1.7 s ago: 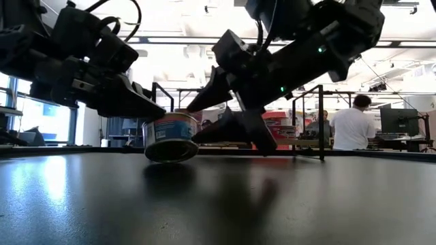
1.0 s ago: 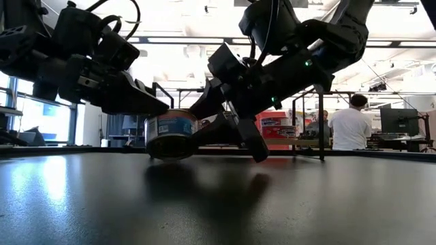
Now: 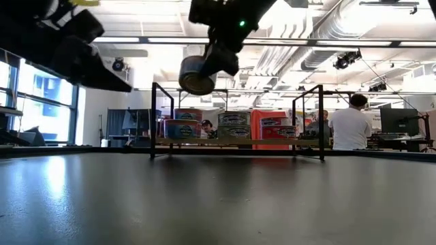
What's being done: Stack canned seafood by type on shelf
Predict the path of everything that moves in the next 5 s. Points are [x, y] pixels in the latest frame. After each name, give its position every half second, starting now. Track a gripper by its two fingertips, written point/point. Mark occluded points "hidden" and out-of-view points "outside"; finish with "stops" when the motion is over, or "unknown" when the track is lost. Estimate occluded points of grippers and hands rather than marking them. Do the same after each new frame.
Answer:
blue tuna can: [198, 76] [188, 97] [181, 105] [179, 107] [180, 109] stops
left gripper: [131, 88]/[129, 91] [124, 92]/[121, 94] [121, 93]/[118, 95] [121, 93]/[118, 95] [121, 93]/[118, 95] [121, 93]/[118, 95] [121, 93]/[118, 95] [121, 93]/[118, 95] [115, 96]/[112, 99] [106, 102]/[103, 104] outside
right gripper: [202, 74]/[202, 63] [193, 99]/[191, 87] [185, 108]/[184, 96] [182, 110]/[182, 97] [181, 110]/[183, 99] [166, 106]/[168, 101] [160, 110]/[163, 109] [169, 128]/[171, 126] [178, 137]/[181, 135] [213, 146]/[216, 145] [265, 141]/[268, 142]

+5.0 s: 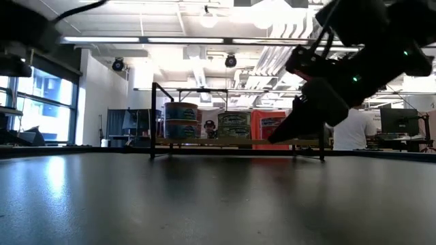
red tuna can: hidden [1, 157] [175, 155] [203, 155] [222, 154] [228, 155] [229, 155] [232, 151] [238, 138] [248, 125] [263, 112]
left gripper: outside outside [139, 106]/[135, 105] [166, 156]/[162, 157] [188, 146]/[184, 148] [193, 136]/[193, 135] [203, 149]/[211, 142] [224, 139]/[220, 138] [231, 117]/[221, 121] [234, 103]/[223, 110] [232, 100]/[224, 106]
right gripper: [268, 140]/[271, 142] [262, 132]/[265, 134] [259, 128]/[262, 130] [238, 146]/[240, 148] [256, 161]/[259, 163] [268, 139]/[271, 141] [256, 111]/[259, 113] [244, 97]/[246, 97] [251, 120]/[249, 106] [260, 126]/[257, 106] [269, 113]/[269, 96]

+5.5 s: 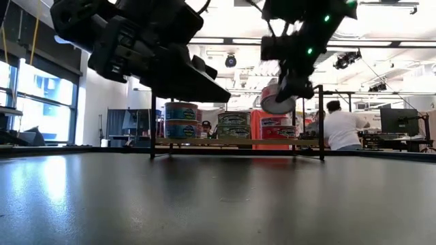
red tuna can: [278, 99] [278, 107] [278, 114] [278, 120] stops
left gripper: [230, 97]/[225, 101] [230, 100]/[226, 105] [230, 103]/[226, 108] [230, 109]/[227, 113] [233, 86]/[229, 89] [202, 42]/[198, 46] [131, 35]/[128, 39] [114, 55]/[112, 59] [114, 60]/[112, 63] [115, 65]/[112, 67] [115, 68]/[112, 71]
right gripper: [278, 100]/[281, 86] [280, 99]/[282, 88] [283, 98]/[283, 90] [296, 91]/[293, 86] [331, 72]/[333, 74] [345, 58]/[348, 61] [345, 60]/[348, 63] [345, 60]/[348, 63] [340, 62]/[343, 65] [337, 64]/[340, 67] [342, 67]/[345, 69]

